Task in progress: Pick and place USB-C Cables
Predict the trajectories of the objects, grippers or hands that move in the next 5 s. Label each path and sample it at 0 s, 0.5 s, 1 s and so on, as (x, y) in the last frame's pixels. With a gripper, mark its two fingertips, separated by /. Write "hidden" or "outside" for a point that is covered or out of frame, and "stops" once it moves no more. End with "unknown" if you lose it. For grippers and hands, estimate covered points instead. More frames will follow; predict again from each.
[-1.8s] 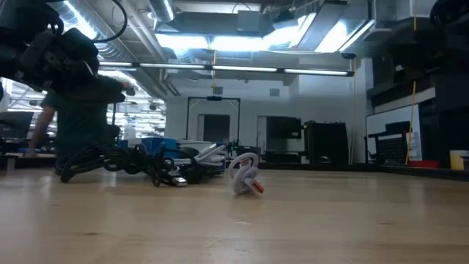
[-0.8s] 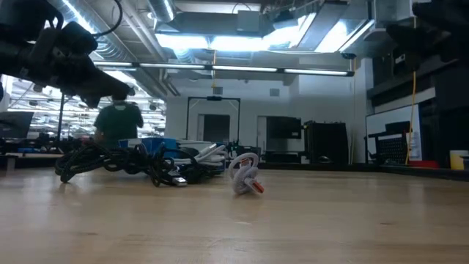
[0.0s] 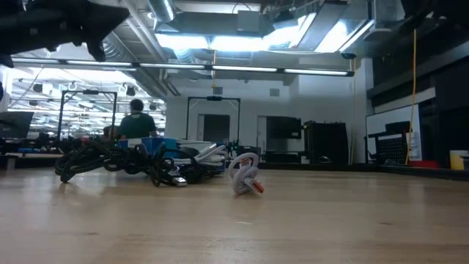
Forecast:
white braided cable with orange plug: (245, 175) (298, 180) (350, 185) (382, 187) stops
black cable with silver USB plug: (152, 166) (198, 169) (243, 173) (271, 175) stops
black braided cable bundle: (100, 161) (159, 160) (217, 159) (253, 160) (251, 162) (200, 166) (159, 169) (167, 169) stops
thin black cable bundle: (193, 171) hidden hidden hidden hidden (270, 169) (270, 169) (270, 169) (270, 169) (283, 167) (321, 126)
smooth white cable bundle: (199, 156) hidden hidden hidden hidden (186, 170) stops
robot's left gripper: (130, 12)/(130, 12) (139, 109)/(139, 109) (197, 140)/(197, 140) (143, 131)/(143, 131) (300, 132)/(300, 132) (175, 166)/(175, 166) (268, 147)/(268, 147) (262, 151)/(261, 150) (265, 163)/(254, 169) (276, 185)/(267, 191) (344, 115)/(343, 117)
robot's right gripper: outside outside/(362, 8) outside/(362, 9) (362, 6)/(357, 23) (362, 6)/(357, 23) (365, 6)/(359, 23) (365, 11)/(359, 28) (365, 15)/(359, 32) (365, 20)/(358, 37) (377, 3)/(364, 24) outside

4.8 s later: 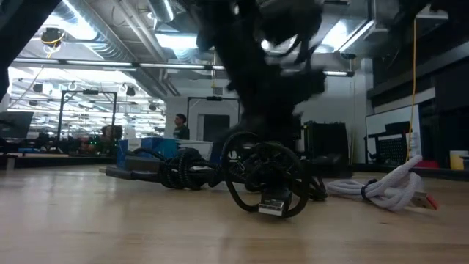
thin black cable bundle: (303, 166) (347, 66) hidden hidden hidden hidden hidden hidden hidden hidden hidden
robot's left gripper: (302, 167)/(301, 169) (350, 62)/(350, 62) outside outside outside outside outside outside (221, 51)/(221, 51) (160, 106)/(160, 106) (185, 128)/(182, 130)
robot's right gripper: outside outside (369, 21)/(371, 34) (373, 45)/(380, 53) (373, 44)/(380, 53) (372, 45)/(380, 52) (372, 45)/(380, 52) (373, 42)/(380, 50) (377, 38)/(382, 48) (380, 34)/(383, 45) (380, 36)/(384, 46)

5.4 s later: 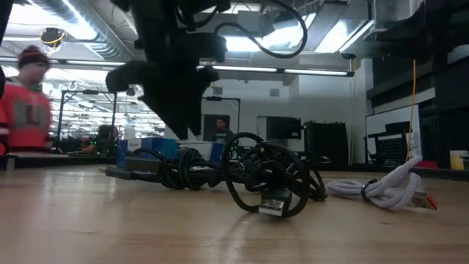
smooth white cable bundle: (186, 170) (186, 170) (186, 170) (186, 170) (261, 92) (310, 71) (348, 55) (343, 61) (349, 57) (354, 56) (357, 56)
robot's left gripper: (198, 135)/(186, 139) (197, 163)/(183, 169) (201, 183)/(185, 191) (196, 187)/(180, 194) (270, 93)/(269, 94) (356, 35)/(357, 36) (353, 57)/(354, 59) (348, 64)/(349, 66) (358, 54)/(359, 55) (367, 49)/(368, 49) (336, 45)/(340, 51)
robot's right gripper: (380, 36)/(384, 47) (380, 36)/(384, 47) (380, 39)/(384, 49) (380, 39)/(384, 49) (380, 37)/(383, 48) outside/(384, 15) (378, 32)/(372, 51) (380, 22)/(372, 42) (375, 32)/(369, 50) (371, 36)/(367, 50) (372, 38)/(371, 40)

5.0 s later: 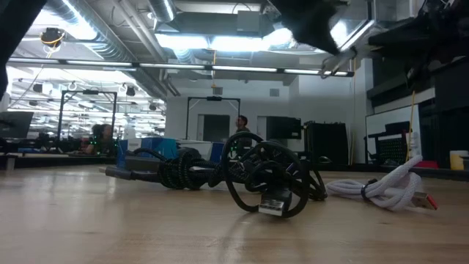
white braided cable with orange plug: (383, 186) (383, 186) (383, 186) (383, 186) (383, 186) (383, 186) (383, 186) (390, 186) (407, 187) (423, 187) (429, 187)
black cable with silver USB plug: (273, 175) (273, 175) (273, 175) (273, 175) (273, 175) (273, 175) (273, 175) (281, 176) (303, 178) (324, 180) (333, 181)
black braided cable bundle: (167, 169) (167, 169) (167, 169) (167, 169) (167, 169) (167, 169) (168, 170) (203, 171) (268, 171) (333, 170) (359, 169)
robot's left gripper: (336, 45)/(340, 51) (282, 33)/(285, 37) (279, 44)/(283, 48) (276, 48)/(281, 53) (266, 56)/(268, 61) (185, 72)/(182, 78) (131, 126)/(128, 127) (276, 125)/(277, 120) (172, 157)/(162, 144) (350, 171)/(355, 169) (217, 144)/(211, 141)
robot's right gripper: (372, 38)/(371, 40) outside outside outside (423, 23)/(409, 41) (322, 38)/(316, 49) (276, 82)/(271, 90) (331, 66)/(332, 71) (371, 55)/(370, 60) (375, 56)/(373, 61) (391, 74)/(390, 77)

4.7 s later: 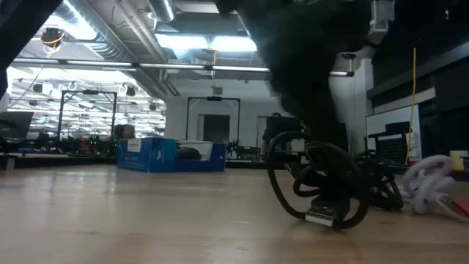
black cable with silver USB plug: (333, 181) (333, 181) (333, 181) (331, 181) (324, 169) (317, 132) hidden hidden hidden hidden hidden
robot's left gripper: (344, 143)/(348, 140) (145, 112)/(134, 108) (146, 73)/(142, 72) (144, 74)/(141, 74) (142, 91)/(139, 91) (146, 90)/(143, 90) (153, 88)/(151, 89) (160, 86)/(159, 87) (160, 86)/(159, 87) (163, 88)/(162, 88) (163, 88)/(162, 89)
robot's right gripper: (376, 58)/(375, 63) (389, 89)/(388, 92) (355, 55)/(342, 69) (362, 101)/(335, 116) (350, 197)/(330, 196) (354, 110)/(354, 110) outside outside outside outside outside/(453, 67)

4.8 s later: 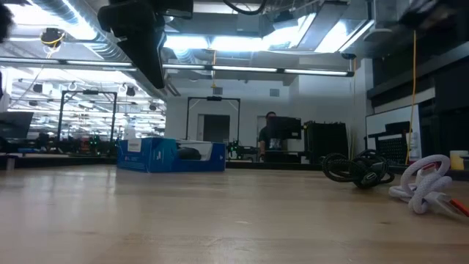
robot's left gripper: (164, 88)/(163, 89) (163, 88)/(161, 89) (147, 96)/(146, 95) (133, 93)/(131, 91) (132, 99)/(130, 98) stops
robot's right gripper: outside (429, 112)/(416, 118) (423, 113)/(411, 119) (397, 119)/(388, 124) (389, 110)/(378, 115) (408, 112)/(394, 117) (395, 113)/(381, 117) (373, 142)/(363, 143) (362, 142)/(356, 141) (387, 144)/(378, 144) (391, 125)/(379, 127)

